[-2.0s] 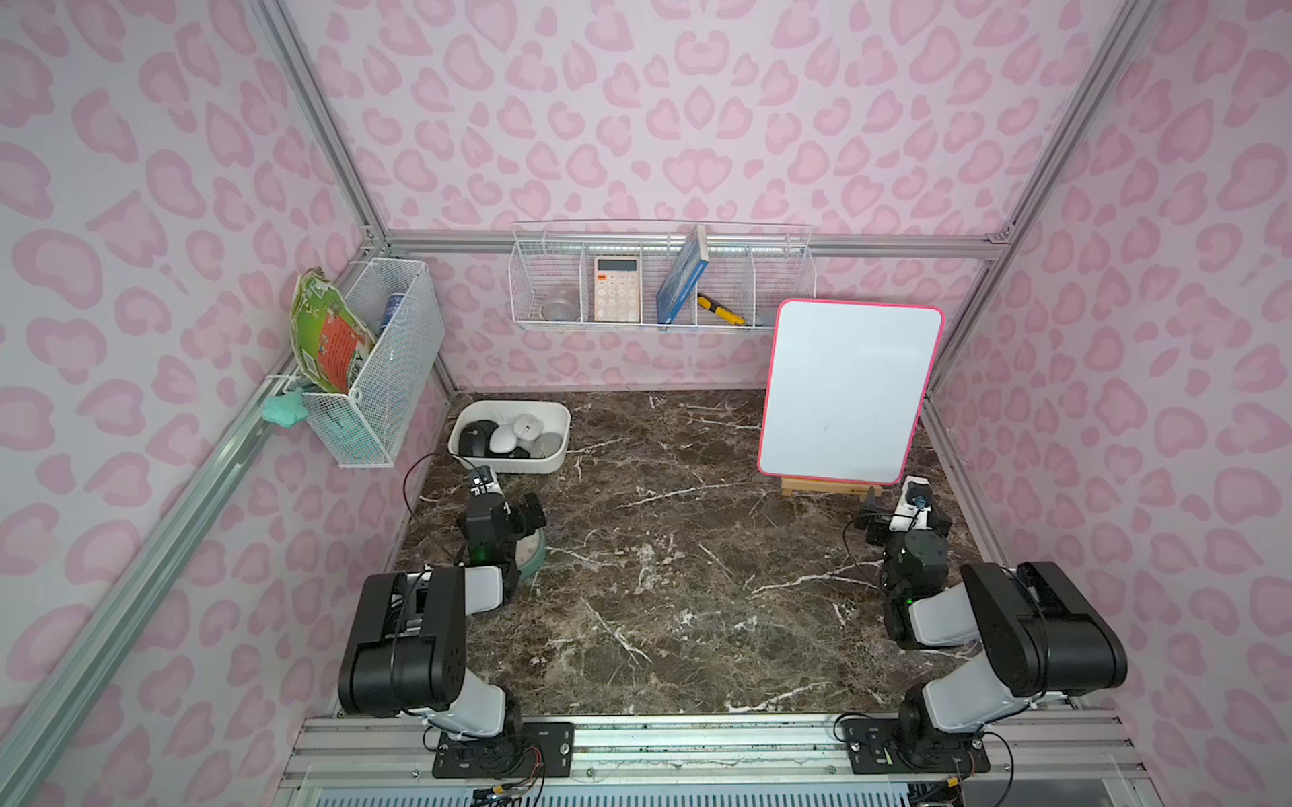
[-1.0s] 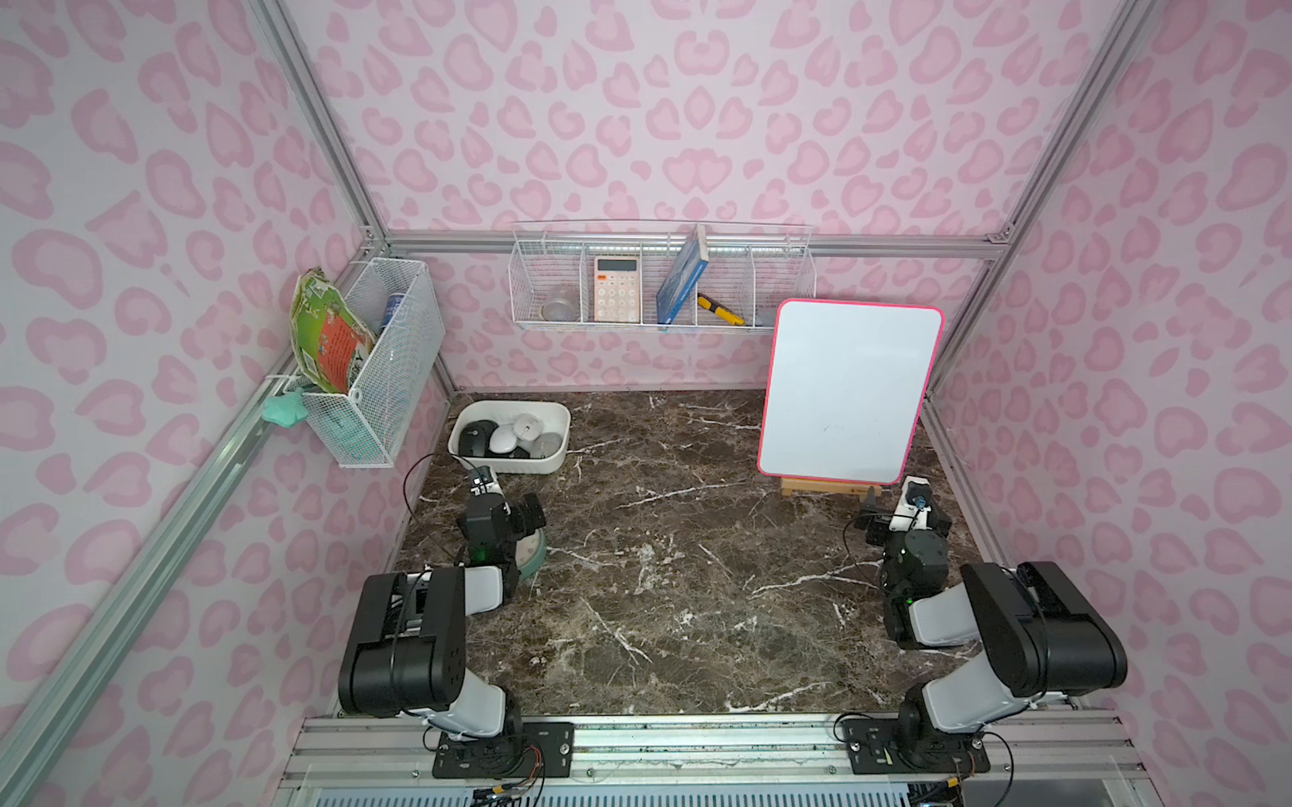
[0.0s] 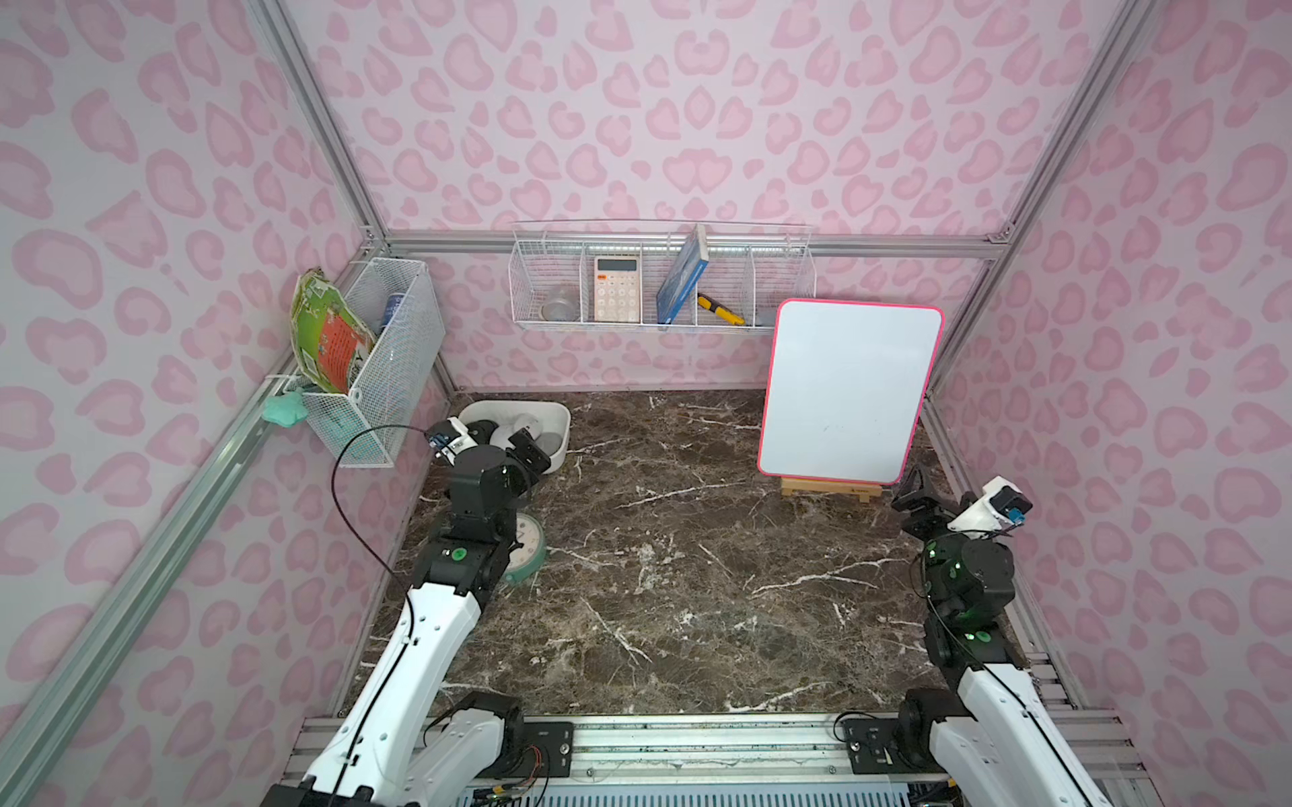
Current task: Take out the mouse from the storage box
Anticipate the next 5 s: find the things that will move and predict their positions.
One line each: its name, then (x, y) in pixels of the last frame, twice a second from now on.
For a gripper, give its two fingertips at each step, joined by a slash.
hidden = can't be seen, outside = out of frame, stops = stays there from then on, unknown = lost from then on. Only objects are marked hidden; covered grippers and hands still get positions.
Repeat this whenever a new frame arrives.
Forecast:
white storage box: (509, 436) (509, 436) (509, 436) (509, 436) (543, 445) (589, 469) (630, 502) (658, 533) (663, 539) (673, 544) (696, 556)
off-white flat mouse: (527, 428) hidden hidden hidden hidden hidden hidden (684, 533) (683, 533) (694, 539) (714, 549)
white mouse: (503, 438) hidden hidden hidden hidden hidden hidden (654, 539) (652, 537) (663, 541) (687, 556)
black mouse: hidden (470, 442) (470, 442) (470, 442) hidden hidden hidden hidden (618, 531) (627, 535) (649, 558)
light grey mouse: (545, 446) hidden (545, 446) (545, 446) hidden hidden hidden (692, 567) (692, 567) (702, 573) (732, 580)
dark grey mouse: (480, 434) hidden (480, 434) (480, 434) (505, 438) hidden hidden hidden (634, 518) (644, 523) (661, 544)
black mouse: hidden hidden hidden hidden hidden hidden hidden (652, 563) (652, 563) (662, 568) (688, 582)
robot's left gripper: (481, 466)/(526, 432) (536, 440)/(579, 416) (546, 442)/(584, 427) (562, 445)/(585, 435) (602, 446)/(616, 442) (638, 491)/(653, 489) (679, 546)/(695, 547) (688, 541)/(722, 549) (588, 508)/(623, 495) (616, 503)/(646, 490) (637, 537)/(669, 528)
robot's right gripper: (915, 465)/(963, 490) (862, 491)/(907, 507) (785, 512)/(835, 507) (771, 516)/(822, 506) (781, 512)/(832, 505) (788, 509)/(841, 505) (789, 506)/(841, 505) (786, 521)/(836, 522) (739, 558)/(785, 551) (710, 565)/(754, 559) (719, 555)/(759, 557)

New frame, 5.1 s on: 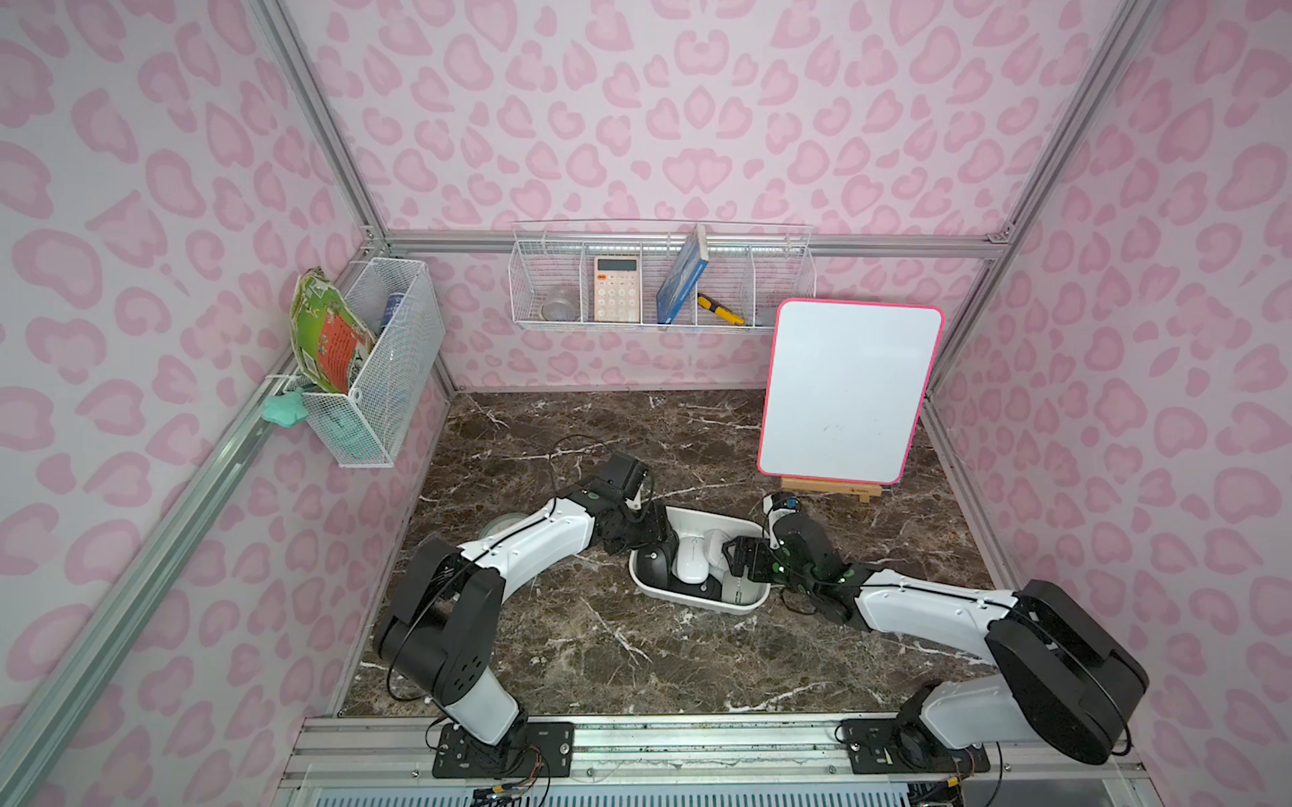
off-white flat mouse: (719, 551) (732, 541) stops
robot's left gripper: (641, 541)/(674, 532) (654, 542)/(690, 533) (651, 522)/(691, 517) (708, 542)/(742, 538) (726, 548)/(753, 544) (727, 554)/(758, 548) (730, 551)/(766, 543) (732, 540)/(754, 536) (729, 536)/(765, 531) (723, 538)/(773, 538) (726, 548)/(764, 548)
robot's right gripper: (722, 548)/(761, 551) (737, 531)/(779, 536) (782, 530)/(830, 533) stops

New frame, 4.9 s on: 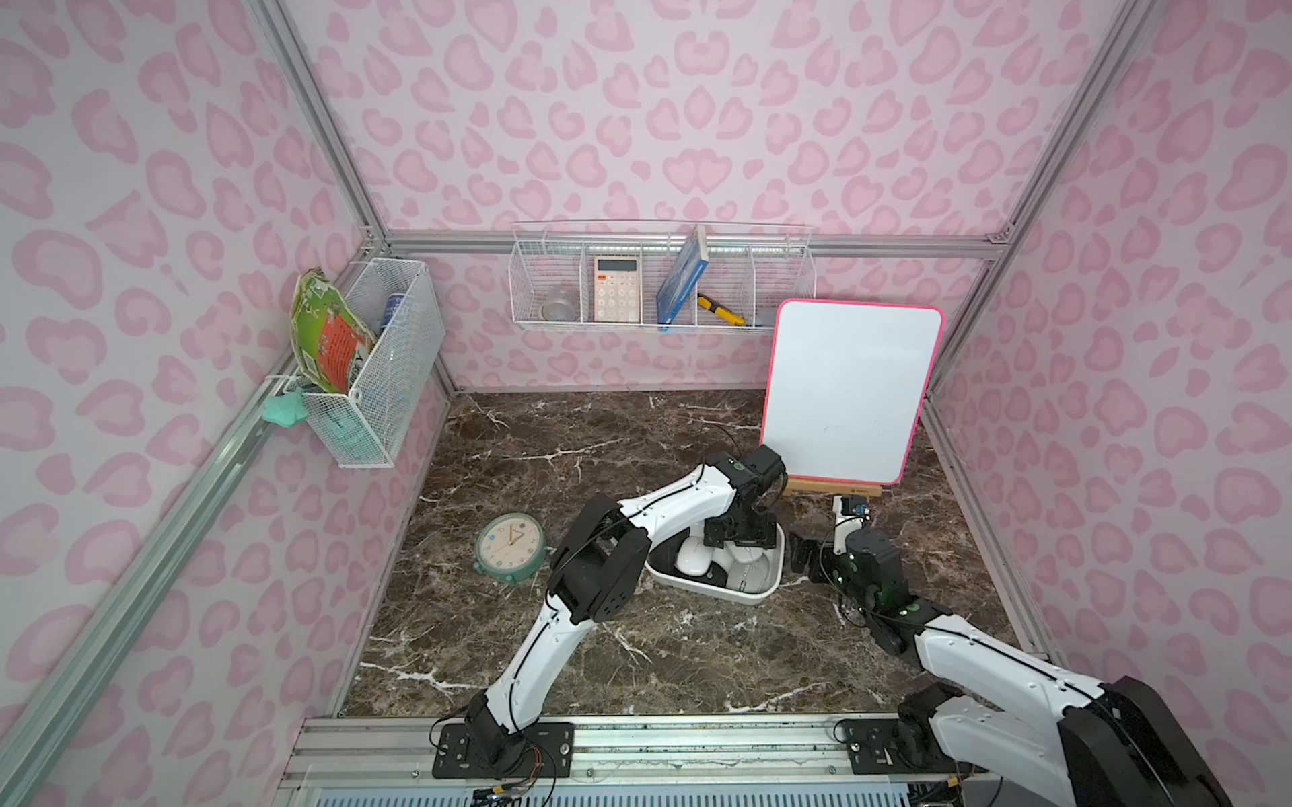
off-white flat mouse: (743, 545) (735, 539) (674, 515) (607, 523) (597, 530) stops
robot's left gripper: (725, 547)/(767, 548) (725, 539)/(758, 539) (673, 512)/(707, 508) (588, 525)/(619, 515) (582, 536)/(612, 526) (579, 539)/(618, 525) (551, 559)/(598, 538) (539, 557)/(588, 538) stops
robot's right gripper: (791, 534)/(839, 535) (791, 534)/(839, 535) (791, 533)/(839, 534) (791, 533)/(839, 534) (791, 534)/(839, 535) (789, 534)/(837, 535) (719, 525)/(768, 515) (684, 532)/(732, 524) (684, 543)/(726, 537) (690, 548)/(721, 544) (695, 539)/(724, 535)

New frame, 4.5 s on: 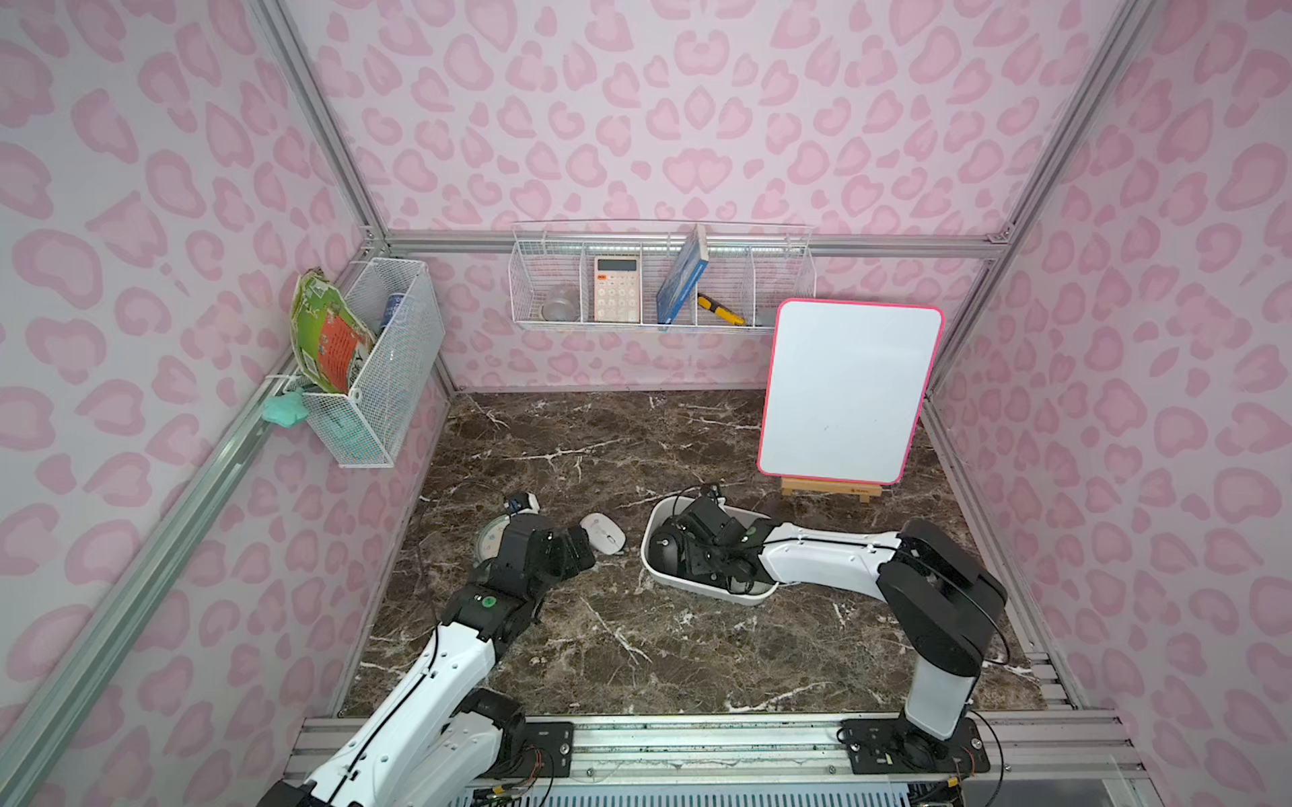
white mouse: hidden hidden (747, 516) (818, 525) (825, 549) (820, 558) stops
robot's left gripper: (538, 552)/(587, 534) (539, 554)/(588, 537) (545, 555)/(594, 538) (552, 551)/(600, 536) (559, 549)/(606, 535) (572, 543)/(621, 531) (594, 536)/(642, 526) (646, 544)/(689, 546) (654, 548)/(694, 549) (652, 552)/(687, 553) (665, 554)/(683, 554)
robot's right gripper: (690, 548)/(721, 544) (695, 539)/(724, 535) (728, 524)/(758, 523) (804, 528)/(834, 534) (811, 551)/(840, 559) (805, 554)/(836, 562) (806, 542)/(847, 552) (810, 539)/(852, 546) stops

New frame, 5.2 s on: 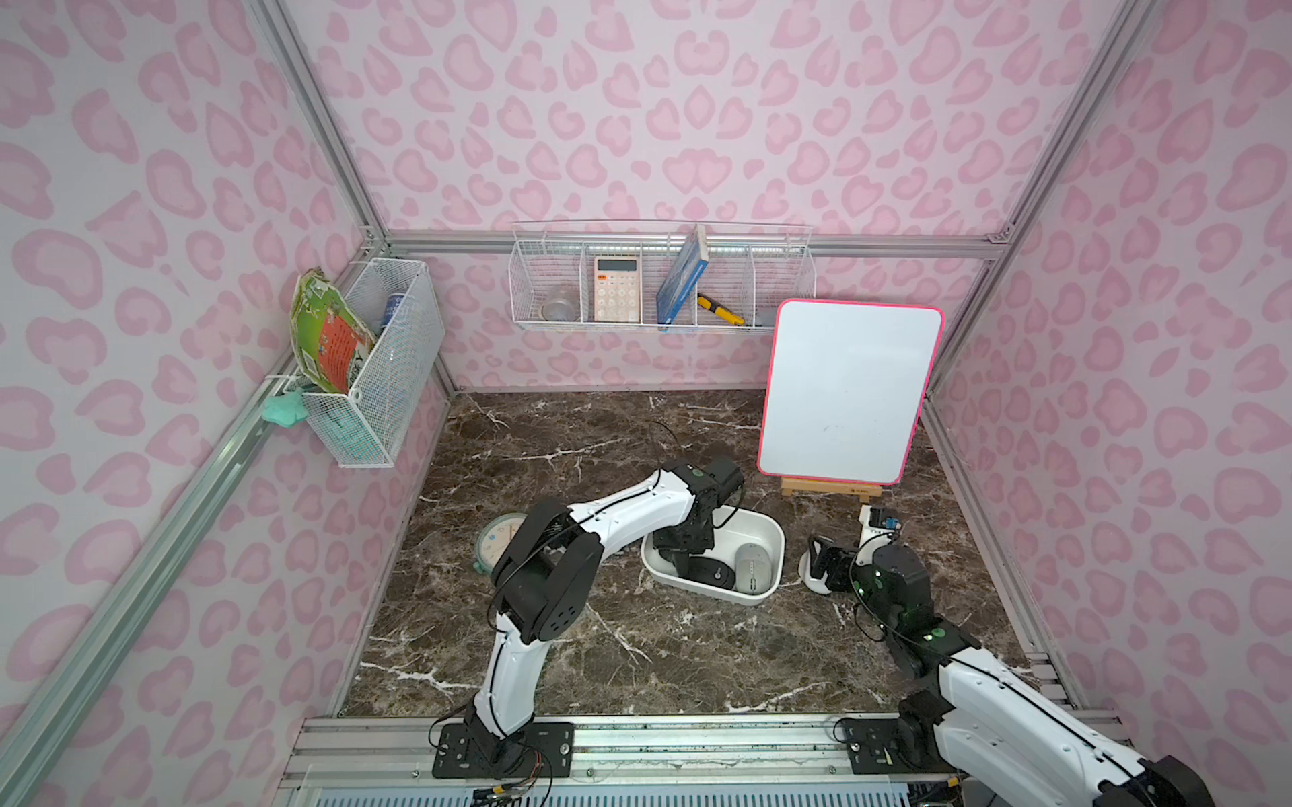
black mouse: (676, 551) (646, 555) (609, 569) (583, 590) (581, 593) (587, 593) (596, 592) stops
robot's left gripper: (670, 547)/(686, 547) (660, 526)/(678, 526) (594, 561)/(613, 561) (564, 590)/(582, 587) (569, 590)/(587, 589) (576, 590)/(601, 588) (578, 586)/(614, 581) (564, 573)/(609, 563) (536, 576)/(587, 562) stops
robot's right gripper: (810, 537)/(853, 543) (811, 536)/(853, 542) (811, 536)/(853, 541) (811, 536)/(853, 541) (811, 536)/(853, 542) (811, 536)/(853, 542) (811, 536)/(853, 542) (751, 521)/(796, 516) (724, 546)/(765, 540) (725, 558)/(763, 554) (708, 554)/(746, 549)

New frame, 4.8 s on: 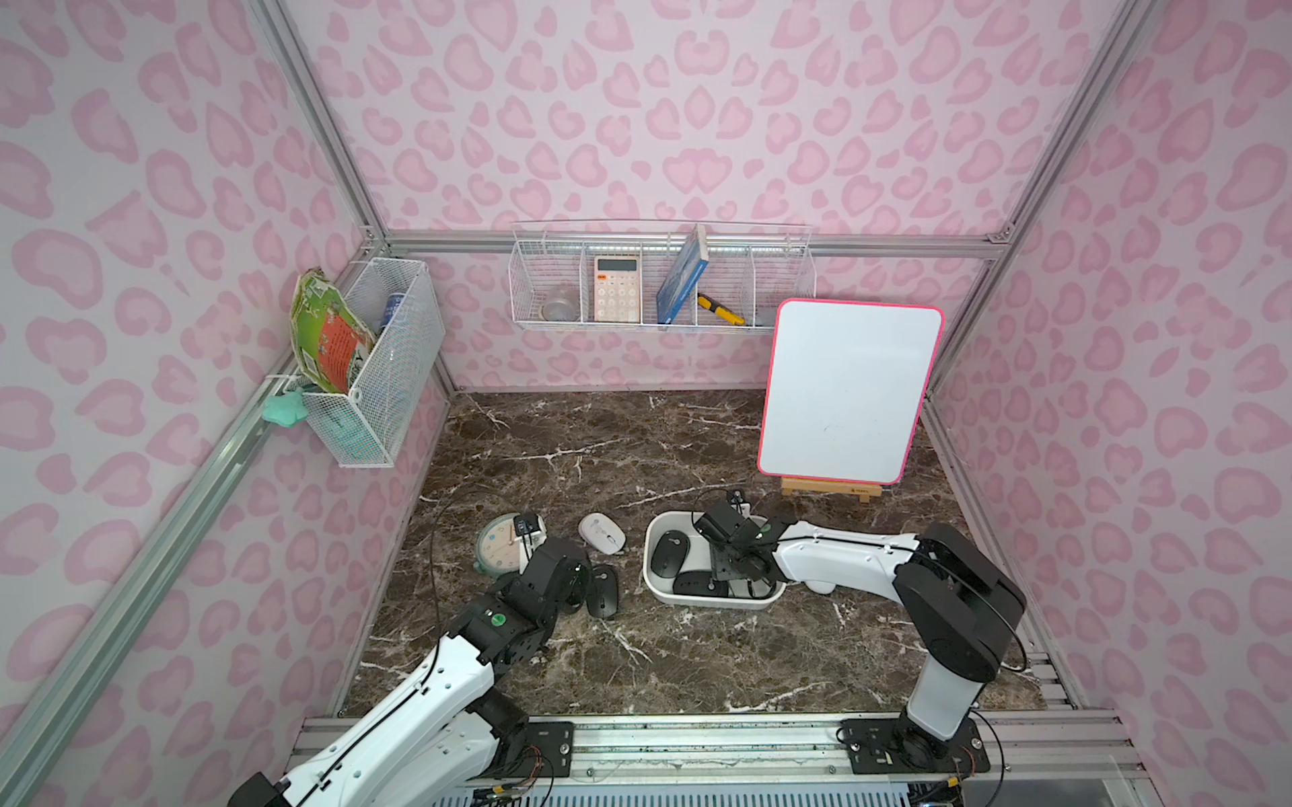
light grey mouse: (739, 575) (736, 576) (733, 577) (733, 559) (755, 557) (797, 593) (814, 624) (808, 630) stops
robot's left gripper: (531, 575)/(583, 560) (531, 575)/(584, 560) (532, 575)/(584, 560) (531, 575)/(584, 560) (532, 576)/(585, 561) (534, 574)/(587, 559) (540, 569)/(592, 554) (547, 566)/(600, 551) (560, 554)/(613, 541) (624, 540)/(671, 538) (664, 552)/(697, 555)
robot's right gripper: (719, 559)/(753, 555) (712, 558)/(756, 552) (716, 571)/(747, 565) (714, 546)/(744, 540) (726, 534)/(758, 528) (773, 571)/(807, 569) (794, 602)/(826, 606) (787, 606)/(818, 612) (783, 597)/(822, 603) (793, 573)/(828, 582) (801, 562)/(835, 569)

